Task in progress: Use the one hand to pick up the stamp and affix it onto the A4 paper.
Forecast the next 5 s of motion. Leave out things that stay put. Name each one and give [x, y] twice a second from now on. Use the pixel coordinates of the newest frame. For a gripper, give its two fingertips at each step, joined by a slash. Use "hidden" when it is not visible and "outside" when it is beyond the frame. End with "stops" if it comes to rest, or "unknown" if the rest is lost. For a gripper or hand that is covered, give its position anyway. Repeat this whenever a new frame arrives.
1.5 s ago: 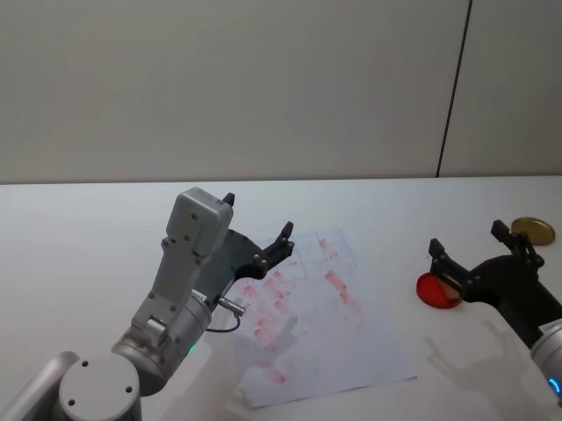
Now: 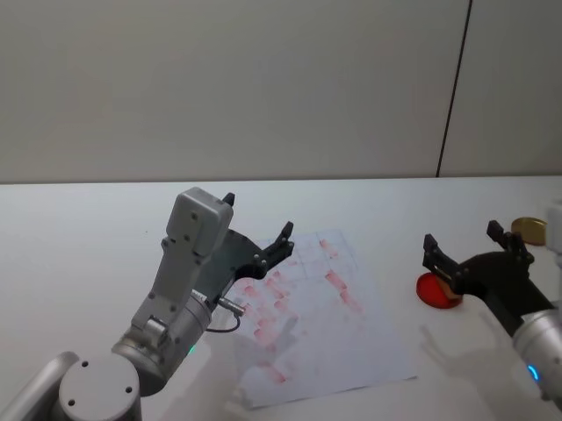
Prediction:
wooden stamp: [446, 280] [446, 280] [446, 280] [446, 280] [446, 280] [445, 281] [446, 285] [447, 280] [429, 222] [384, 219] [369, 246]
right gripper: [429, 236]/[493, 222] [428, 239]/[491, 231] [426, 248]/[487, 242] [428, 259]/[476, 253] [434, 264]/[458, 261] [436, 267]/[454, 264] [437, 271]/[456, 268] [437, 266]/[457, 263] [418, 208]/[437, 204] [371, 206]/[391, 202] [357, 233]/[376, 228]

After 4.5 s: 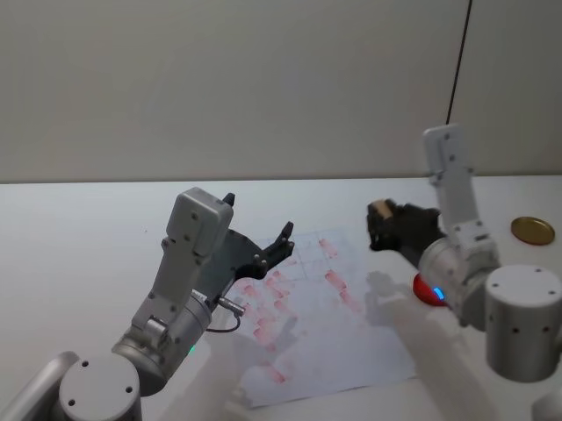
wooden stamp: [384, 219] [369, 246] [358, 267] [358, 271] [359, 271] [361, 254] [372, 205] [409, 205] [435, 237] [437, 264] [440, 275]
right gripper: [371, 206]/[391, 202] [357, 233]/[376, 228] [346, 255]/[364, 249] [347, 259]/[365, 253] [348, 259]/[366, 254] [349, 241]/[368, 237] [360, 191]/[379, 186] [396, 192]/[416, 186] [425, 224]/[444, 220] [427, 251]/[446, 248] [416, 256]/[451, 249]

